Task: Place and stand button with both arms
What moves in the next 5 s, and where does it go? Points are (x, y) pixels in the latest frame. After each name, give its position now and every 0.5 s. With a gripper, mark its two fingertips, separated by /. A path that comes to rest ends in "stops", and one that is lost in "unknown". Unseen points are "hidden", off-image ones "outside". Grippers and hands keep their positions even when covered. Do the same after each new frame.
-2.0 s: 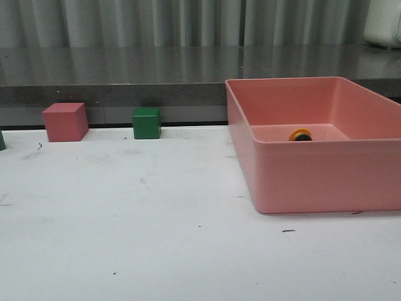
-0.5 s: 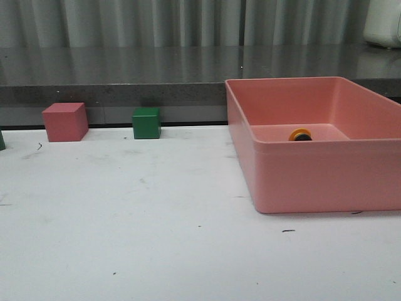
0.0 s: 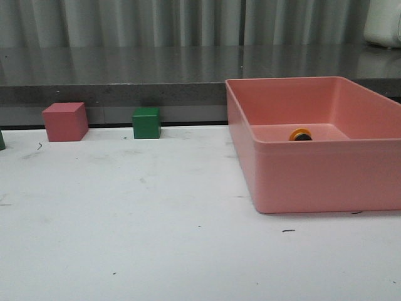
yellow-capped push button: (305, 151) (305, 151) (305, 151) (305, 151) (305, 151) (305, 151) (305, 151) (305, 151) (306, 138) (274, 93) (156, 97)
robot's right gripper: outside outside outside outside (353, 53)/(400, 53) (304, 113)/(347, 111) (288, 142)/(327, 141) (293, 160)/(328, 160) (299, 152)/(322, 152) (259, 95)/(283, 96) (135, 105)/(165, 106)

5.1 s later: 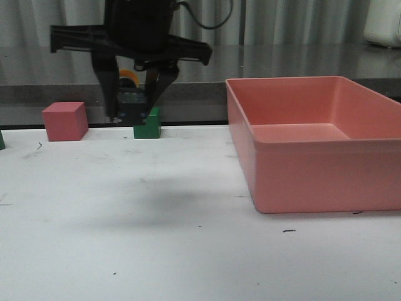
yellow-capped push button: (130, 98) (120, 147) (115, 168) (113, 179) stops
robot's right gripper: (115, 112)/(145, 112) (103, 164)/(131, 165) (104, 188)/(131, 189) (95, 188)/(130, 189) (97, 131)/(135, 130) (115, 28)/(156, 27) outside outside outside stops

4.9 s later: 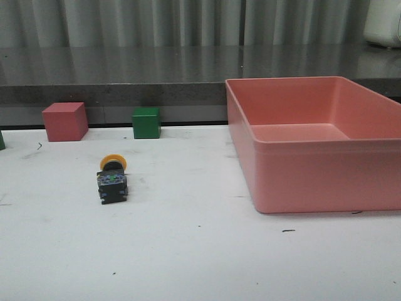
yellow-capped push button: (113, 179) (113, 179) (113, 179) (113, 179) (113, 179) (113, 179) (103, 161) (61, 113) (19, 83) hidden hidden
robot's left gripper: outside (3, 82)/(51, 77) (42, 133)/(90, 130) (75, 156)/(118, 153) (91, 180)/(131, 177) (100, 187)/(130, 184) (100, 183)/(120, 182) (63, 112)/(84, 112) (11, 75)/(30, 75) outside outside/(9, 109)

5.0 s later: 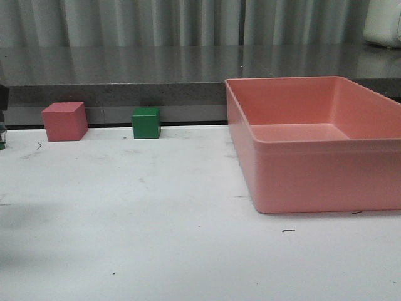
yellow-capped push button: hidden hidden hidden (41, 171) (40, 172) (34, 178) stops
robot's left gripper: outside/(10, 110) (34, 134)/(54, 136) (40, 139)/(57, 139) (50, 171)/(66, 173) (51, 171)/(67, 174) (31, 192)/(63, 198) outside/(23, 170) outside outside stops

